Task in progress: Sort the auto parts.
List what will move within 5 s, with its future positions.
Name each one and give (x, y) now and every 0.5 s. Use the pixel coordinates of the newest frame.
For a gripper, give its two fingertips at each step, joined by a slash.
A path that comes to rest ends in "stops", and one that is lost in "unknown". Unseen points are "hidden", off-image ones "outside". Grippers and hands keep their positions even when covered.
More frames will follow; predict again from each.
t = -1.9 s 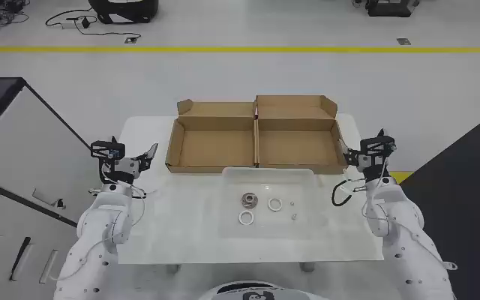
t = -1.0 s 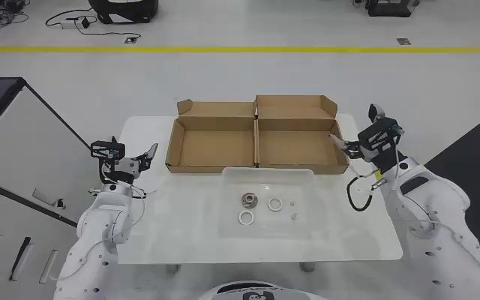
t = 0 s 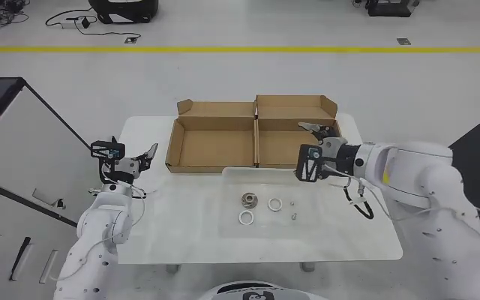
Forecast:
robot's right gripper: (294, 175)/(304, 120) (292, 184)/(283, 131) (299, 197)/(276, 149) (303, 204)/(274, 160) (300, 212)/(274, 169) (299, 215)/(276, 173) (297, 213)/(278, 178) (296, 217)/(282, 191) (298, 219)/(288, 199) (297, 220)/(288, 202) (298, 221)/(289, 203)

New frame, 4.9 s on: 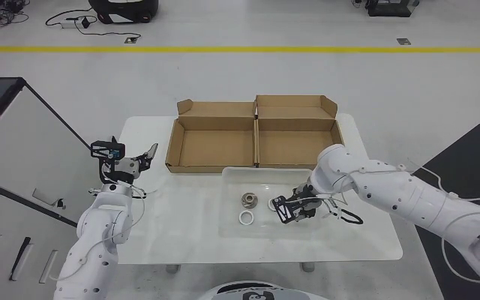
small silver bolt: hidden hidden hidden hidden hidden hidden hidden (280, 180) (270, 165) (258, 158) (257, 157)
robot's right gripper: (298, 221)/(289, 203) (298, 221)/(289, 204) (297, 222)/(289, 207) (295, 216)/(294, 214) (293, 210)/(292, 210) (288, 204)/(288, 203) (281, 195)/(281, 195) (284, 176)/(283, 176) (271, 160)/(271, 159) (260, 153)/(260, 152) (258, 152)/(258, 152)

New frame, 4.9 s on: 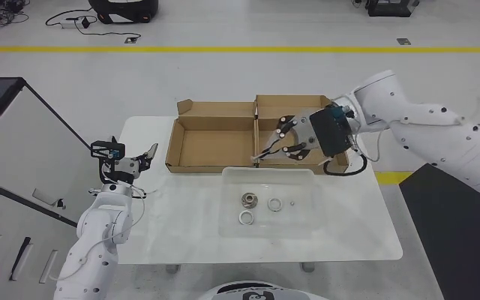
small silver bolt: (254, 158) (270, 152) (286, 147) (301, 141) (301, 141) (313, 148) (326, 161) (315, 165) (311, 171) (329, 177) (362, 189)
robot's right gripper: (257, 152)/(257, 151) (269, 144)/(268, 143) (297, 130)/(296, 129) (302, 132)/(302, 131) (302, 132)/(302, 131) (306, 136)/(306, 134) (353, 164)/(352, 162) (314, 155)/(313, 154) (340, 184)/(339, 183) (326, 165)/(326, 164) (343, 173)/(342, 172)

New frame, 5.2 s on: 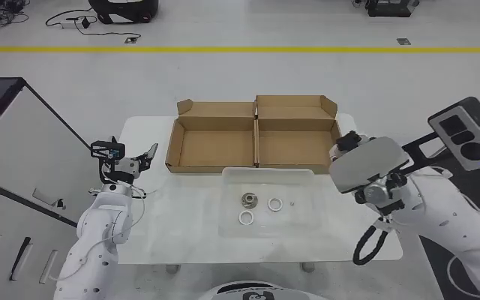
small silver bolt: (375, 193) (371, 191) (331, 118) (310, 107) (289, 96) (290, 121) (299, 127) (304, 128) (307, 130) (312, 132) (316, 135)
robot's right gripper: (367, 178)/(366, 176) (364, 175)/(363, 173) (332, 113)/(332, 113) (316, 86)/(316, 85) (291, 83)/(291, 82) (291, 121)/(291, 120) (301, 124)/(301, 124) (309, 125)/(309, 125) (310, 126)/(310, 126) (310, 126)/(310, 126) (316, 129)/(316, 129)

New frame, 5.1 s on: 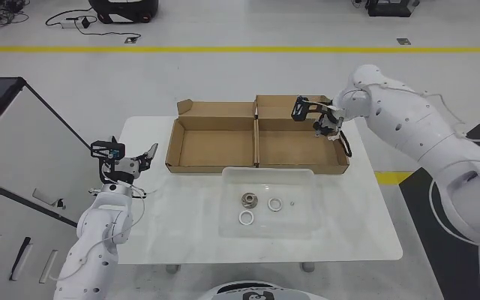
small silver bolt: (317, 136) (319, 145) (318, 151) (314, 151) (313, 154) (313, 153) (313, 152) (313, 152) (313, 152) hidden hidden
robot's right gripper: (319, 132)/(319, 132) (321, 142)/(321, 142) (321, 149)/(321, 149) (316, 147)/(316, 147) (314, 154)/(315, 151) (311, 158)/(320, 138) (306, 149)/(315, 117) (296, 146)/(297, 111) (292, 156)/(286, 116) (300, 185)/(301, 139) (303, 192)/(304, 146)

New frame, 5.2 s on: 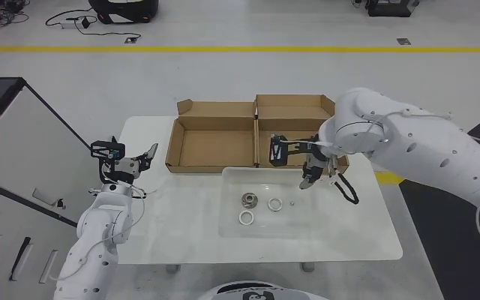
robot's right gripper: (303, 192)/(304, 146) (304, 200)/(304, 154) (306, 211)/(303, 165) (299, 214)/(297, 170) (290, 205)/(291, 184) (290, 205)/(291, 186) (291, 209)/(292, 190) (291, 210)/(292, 193) (291, 209)/(291, 193) (290, 208)/(291, 195) (290, 203)/(291, 198)

